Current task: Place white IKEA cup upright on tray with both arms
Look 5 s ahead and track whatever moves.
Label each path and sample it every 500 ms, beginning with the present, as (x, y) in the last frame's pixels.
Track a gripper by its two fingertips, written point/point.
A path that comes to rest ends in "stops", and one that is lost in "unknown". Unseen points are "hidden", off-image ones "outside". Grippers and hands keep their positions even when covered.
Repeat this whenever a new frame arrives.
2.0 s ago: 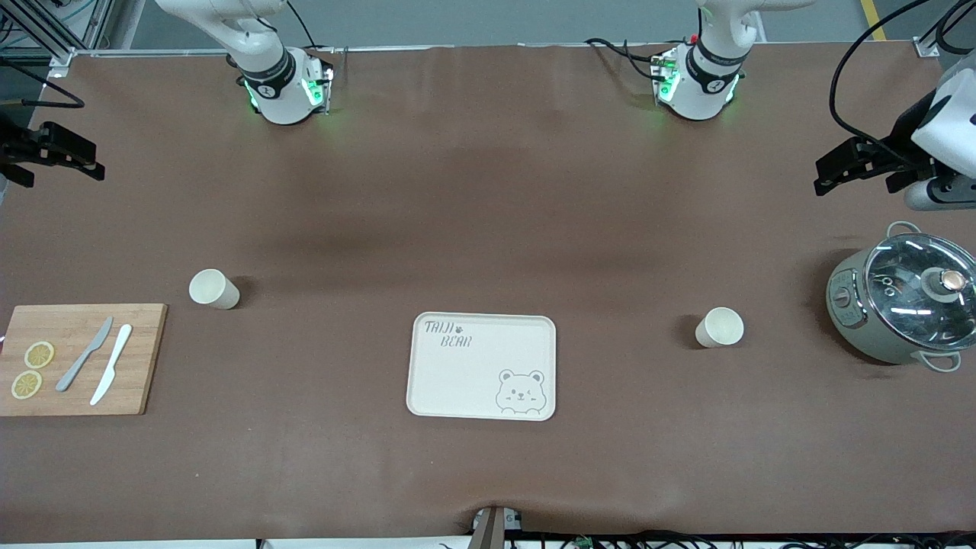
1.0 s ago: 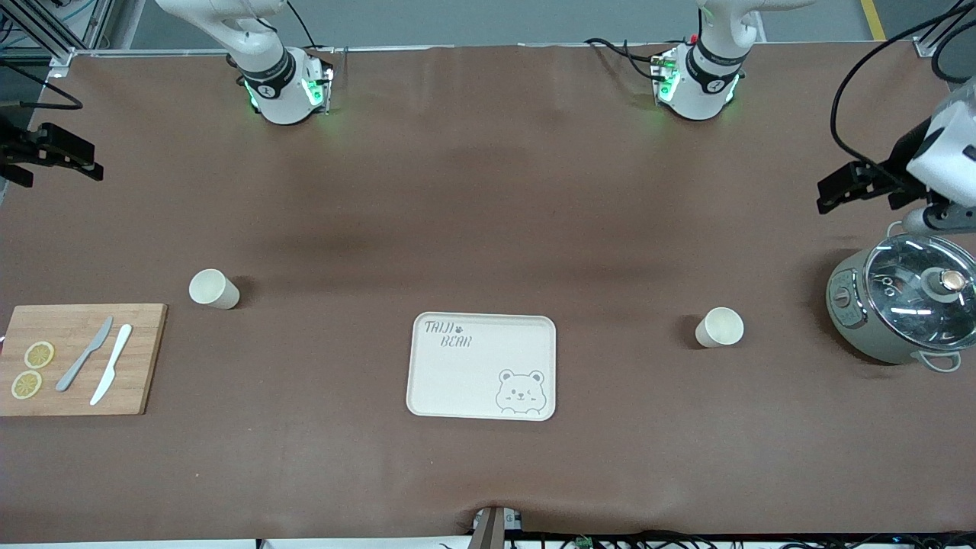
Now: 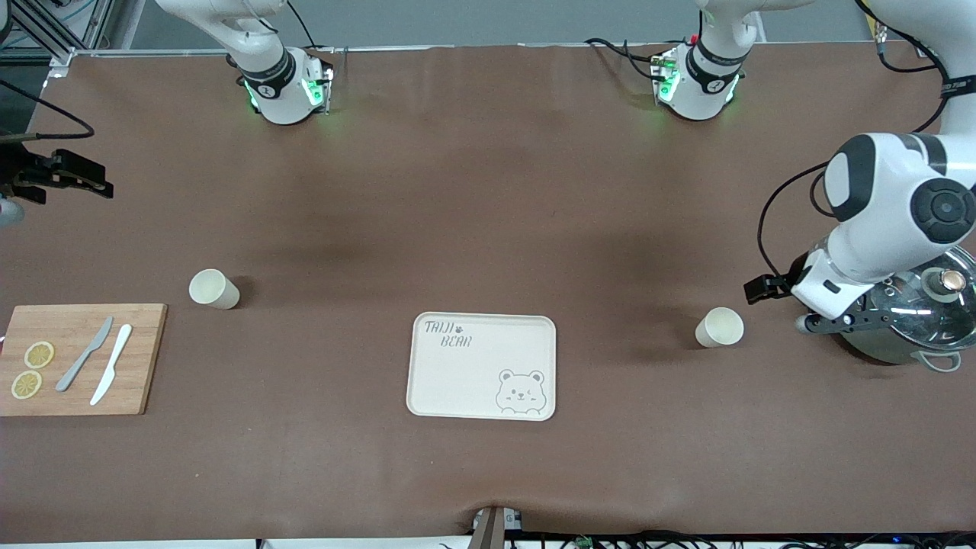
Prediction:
white cup: (215, 288) (215, 288) (215, 288) (215, 288) (215, 288) (215, 288) (217, 288) (217, 285) (215, 284) (238, 291) (279, 305)
white cup: (720, 328) (720, 328) (720, 328) (720, 328) (717, 332) (696, 336) (658, 332) (627, 335) (595, 339) (559, 343) (540, 349)
robot's left gripper: (750, 300)/(798, 297) (733, 309)/(777, 306) (725, 330)/(763, 326) (726, 332)/(741, 331) (731, 335)/(733, 335) (711, 341)/(712, 341) (671, 333)/(673, 333) (642, 337)/(644, 337) (604, 339)/(606, 339) (568, 339)/(569, 339) (548, 351)/(550, 351)
robot's right gripper: (48, 198)/(110, 192) (66, 223)/(126, 219) (80, 240)/(136, 236) (128, 265)/(173, 264) (142, 279)/(183, 280) (165, 280)/(199, 284) (193, 286)/(202, 287) (207, 277)/(208, 278) (193, 279)/(195, 280) (217, 283)/(218, 284) (260, 294)/(261, 295)

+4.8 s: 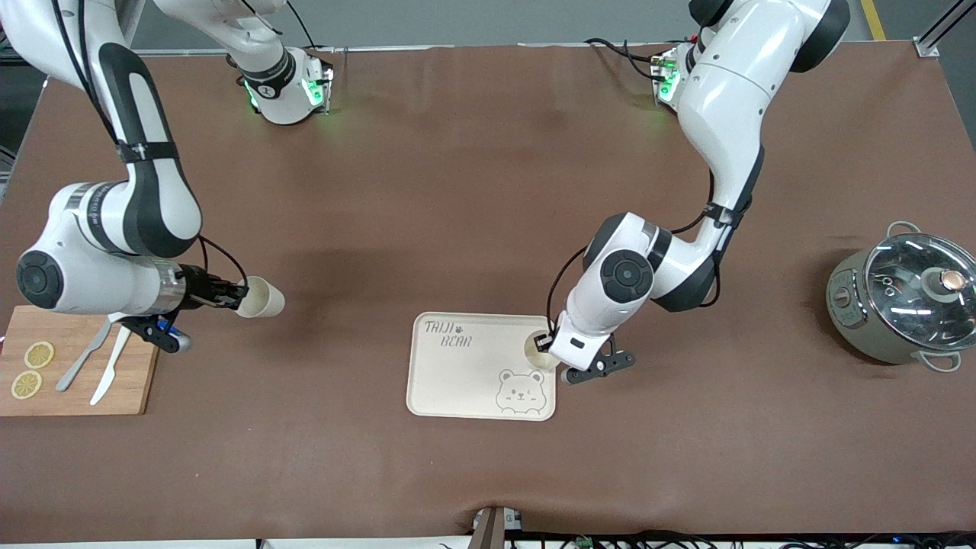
white cup: (261, 297) (310, 318) (361, 338) (415, 351) (427, 347) stops
robot's left gripper: (553, 349)/(555, 348) (545, 348)/(546, 348) (533, 357)/(556, 350) (604, 356)/(651, 344) (688, 337)/(740, 326) (765, 298)/(822, 289) (822, 262)/(884, 257) (829, 229)/(894, 225) (834, 204)/(901, 200) (834, 200)/(902, 195) (827, 181)/(896, 178)
robot's right gripper: (243, 290)/(244, 291) (297, 302)/(298, 303) (353, 328)/(354, 330) (414, 339)/(415, 341) (425, 333)/(427, 335) (419, 325)/(436, 351) (381, 308)/(403, 348) (325, 277)/(354, 317) (231, 250)/(272, 280) (109, 222)/(160, 235) (51, 192)/(107, 191)

